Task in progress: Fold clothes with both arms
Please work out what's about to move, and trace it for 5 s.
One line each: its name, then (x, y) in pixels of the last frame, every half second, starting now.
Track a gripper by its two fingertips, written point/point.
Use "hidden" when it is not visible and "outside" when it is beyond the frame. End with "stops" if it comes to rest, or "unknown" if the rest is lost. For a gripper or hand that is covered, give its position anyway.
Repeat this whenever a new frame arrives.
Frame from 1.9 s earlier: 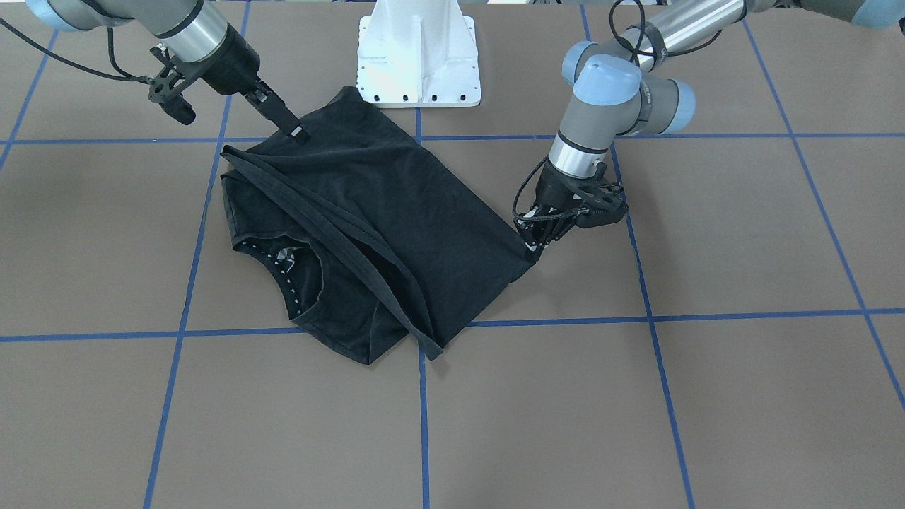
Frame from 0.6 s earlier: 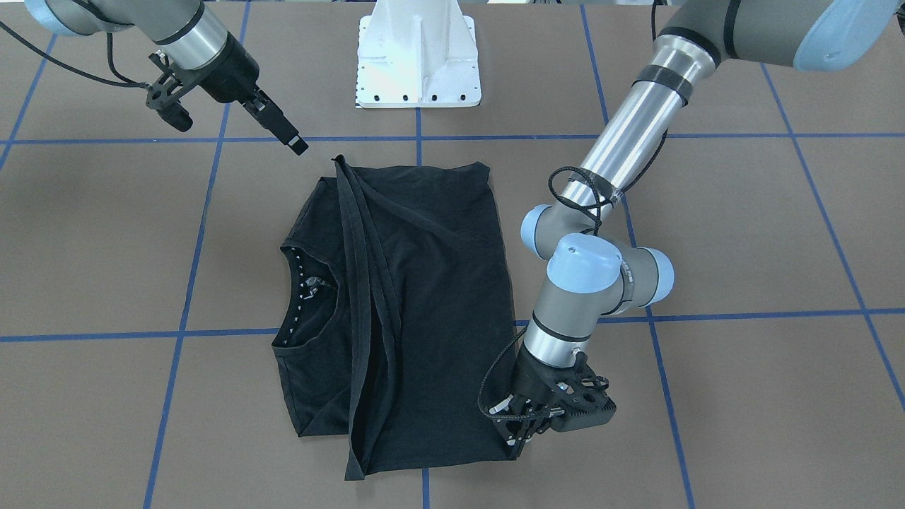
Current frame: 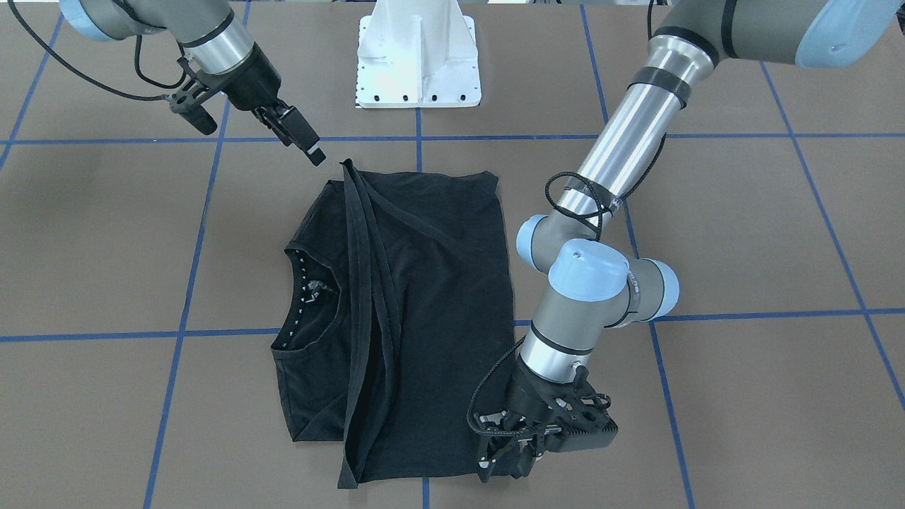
black T-shirt: (402, 327) (402, 327) (402, 327) (402, 327) (401, 326) (399, 323) (398, 320) (391, 312) stops
robot's left gripper: (515, 474)/(488, 478) (555, 409)/(505, 408) (595, 344)/(550, 336) (603, 338)/(560, 332) stops
robot's right gripper: (321, 162)/(293, 145) (345, 152)/(301, 149) (354, 153)/(315, 165) (365, 173)/(340, 183) (366, 175)/(346, 184) (355, 182)/(355, 182) (333, 178)/(333, 178) (302, 159)/(302, 159) (311, 158)/(283, 160) (320, 176)/(279, 162) (308, 198)/(286, 174)

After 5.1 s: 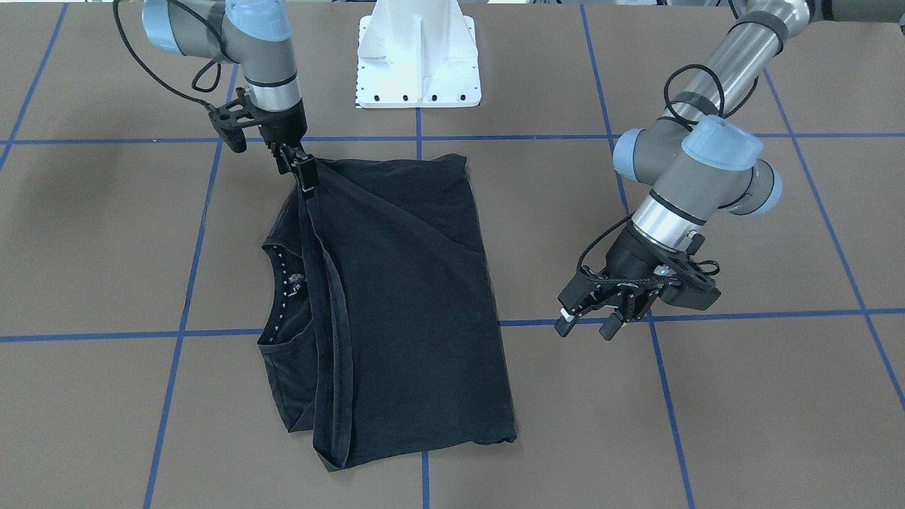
robot's left gripper: (601, 338)/(559, 333) (600, 337)/(559, 333) (600, 337)/(559, 333) (600, 338)/(559, 333) (601, 338)/(560, 333) (604, 338)/(563, 334) (604, 329)/(566, 326) (552, 229)/(525, 225) (497, 175)/(471, 177) (475, 152)/(451, 155) (471, 153)/(448, 156)
robot's right gripper: (308, 198)/(287, 175) (312, 196)/(291, 173) (315, 189)/(291, 165) (318, 187)/(294, 164) (313, 190)/(295, 173) (307, 187)/(305, 186) (311, 178)/(310, 177) (305, 175)/(304, 174) stops

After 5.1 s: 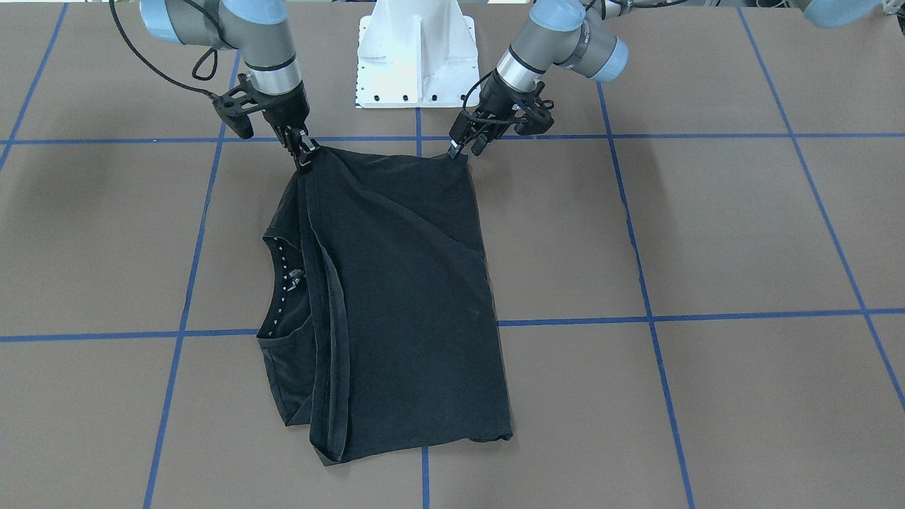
black T-shirt: (387, 303) (387, 303) (387, 302) (386, 297) (385, 281) (383, 267) (385, 297) (387, 324) (391, 330) (394, 336) (396, 338)
robot's left gripper: (471, 154)/(449, 157) (467, 157)/(448, 159) (456, 159)/(453, 159) (455, 151)/(455, 151) (466, 124)/(465, 124) (459, 129)/(459, 129) (486, 219)/(485, 219) (494, 301)/(494, 301) (504, 353)/(503, 353) (536, 384)/(523, 391) (554, 382)/(516, 401)
robot's right gripper: (306, 173)/(305, 172) (306, 173)/(305, 172) (306, 173)/(305, 172) (309, 167)/(307, 166) (306, 143)/(305, 142) (297, 146)/(296, 145) (286, 230)/(285, 228) (285, 305)/(284, 304) (292, 347)/(291, 345) (316, 415)/(294, 380) (339, 414)/(306, 369)

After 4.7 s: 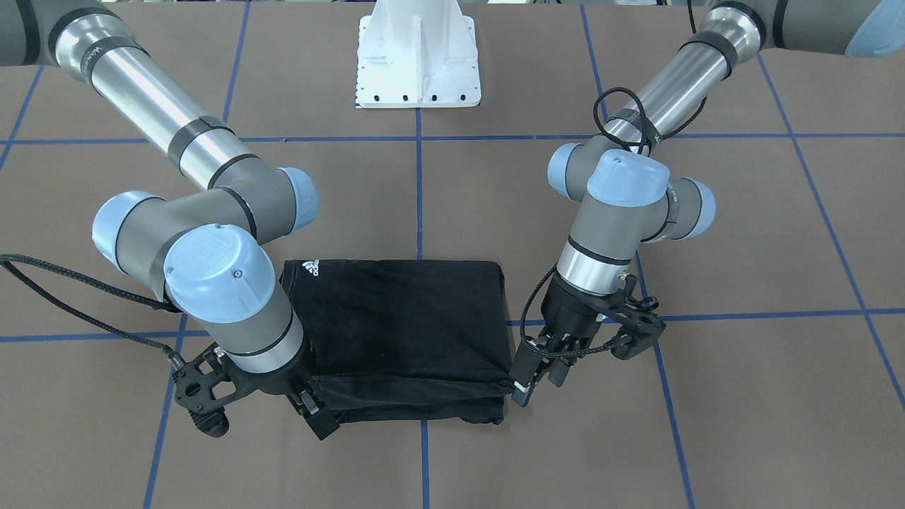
robot's left gripper: (547, 386)/(521, 400) (552, 378)/(511, 393) (611, 352)/(555, 349) (762, 328)/(700, 310) outside/(867, 276) outside outside outside outside outside outside
robot's right gripper: (325, 423)/(296, 380) (338, 402)/(303, 359) (270, 358)/(218, 339) (124, 321)/(63, 318) outside outside outside outside outside outside outside

